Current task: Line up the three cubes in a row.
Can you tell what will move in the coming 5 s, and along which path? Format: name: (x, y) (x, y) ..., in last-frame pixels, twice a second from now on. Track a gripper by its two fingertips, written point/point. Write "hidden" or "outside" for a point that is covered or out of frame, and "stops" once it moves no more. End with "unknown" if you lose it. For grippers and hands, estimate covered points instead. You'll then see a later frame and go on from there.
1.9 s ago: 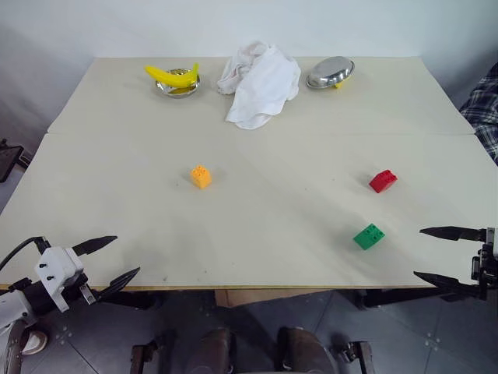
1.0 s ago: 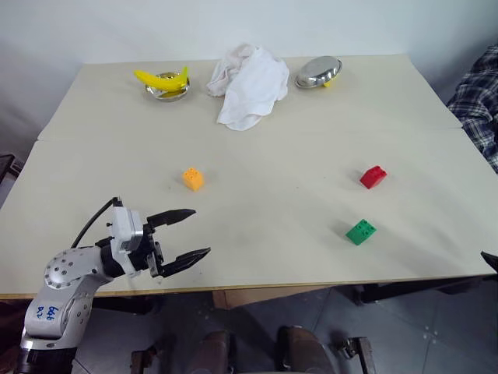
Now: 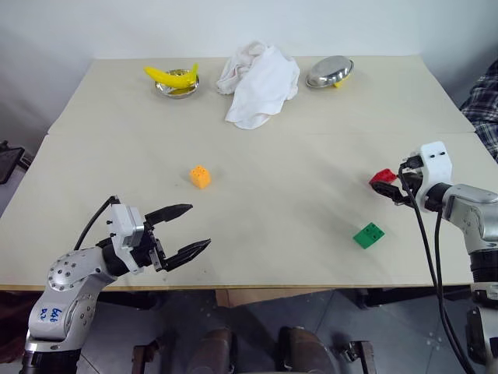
red toy block: (383, 180) (378, 171) (327, 193) (312, 205) (320, 205) (324, 206) stops
green toy block: (369, 235) (364, 233) (365, 234) (363, 233) (360, 232) (364, 234) (365, 235) (366, 234) (370, 237) (370, 236) (359, 220)
left gripper: (193, 206)/(211, 239) (192, 205)/(210, 239) (180, 216)/(198, 249) (176, 221)/(194, 254) (178, 218)/(196, 252) (186, 218)/(203, 252) (197, 213)/(210, 248) (207, 213)/(217, 249) (220, 218)/(229, 257) (220, 218)/(230, 257) (215, 216)/(226, 253)
right gripper: (394, 175)/(370, 184) (388, 167)/(369, 176) (331, 185)/(324, 201) (314, 195)/(313, 214) (319, 195)/(321, 219) (343, 172)/(344, 205) (455, 221)/(438, 251) (452, 223)/(436, 255) (387, 235)/(371, 258) (377, 227)/(360, 246) (364, 210)/(351, 231)

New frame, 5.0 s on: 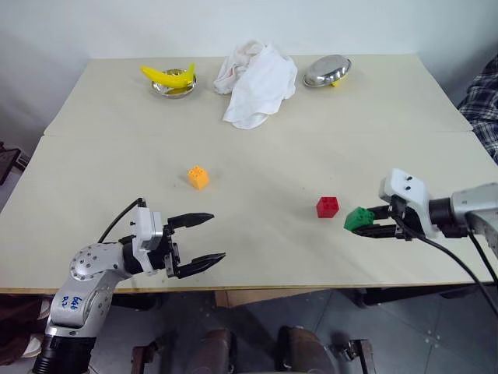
green toy block: (359, 220) (305, 204) (286, 206) (282, 206) (282, 206) (282, 206) (282, 206) (282, 206) (284, 206) stops
left gripper: (215, 216)/(226, 253) (201, 220)/(214, 256) (194, 226)/(209, 262) (192, 223)/(209, 259) (193, 222)/(209, 257) (194, 222)/(209, 258) (188, 221)/(205, 255) (158, 212)/(181, 238) (117, 235)/(146, 253) (161, 174)/(187, 194) (189, 169)/(212, 189)
right gripper: (364, 210)/(351, 231) (305, 193)/(301, 217) (288, 196)/(285, 217) (284, 196)/(281, 217) (283, 196)/(280, 216) (279, 194)/(282, 224) (297, 183)/(297, 214) (387, 160)/(377, 194) (395, 199)/(381, 232) (375, 185)/(363, 222) (365, 186)/(355, 226)

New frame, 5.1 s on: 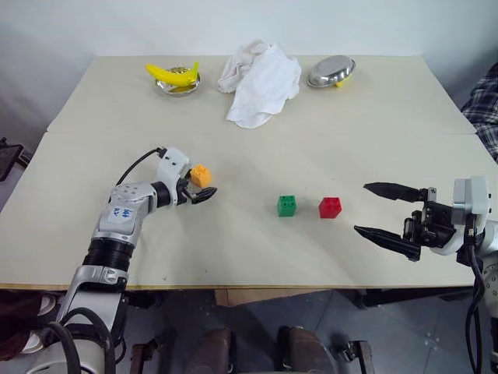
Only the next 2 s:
orange toy block: (201, 175) (211, 180) (247, 210) (245, 207) (243, 204)
left gripper: (195, 168)/(217, 189) (209, 171)/(223, 184) (251, 202)/(255, 221) (250, 195)/(253, 219) (249, 189)/(251, 217)
right gripper: (363, 186)/(353, 227) (372, 199)/(360, 236) (395, 204)/(381, 239) (393, 205)/(379, 241) (391, 206)/(377, 242)

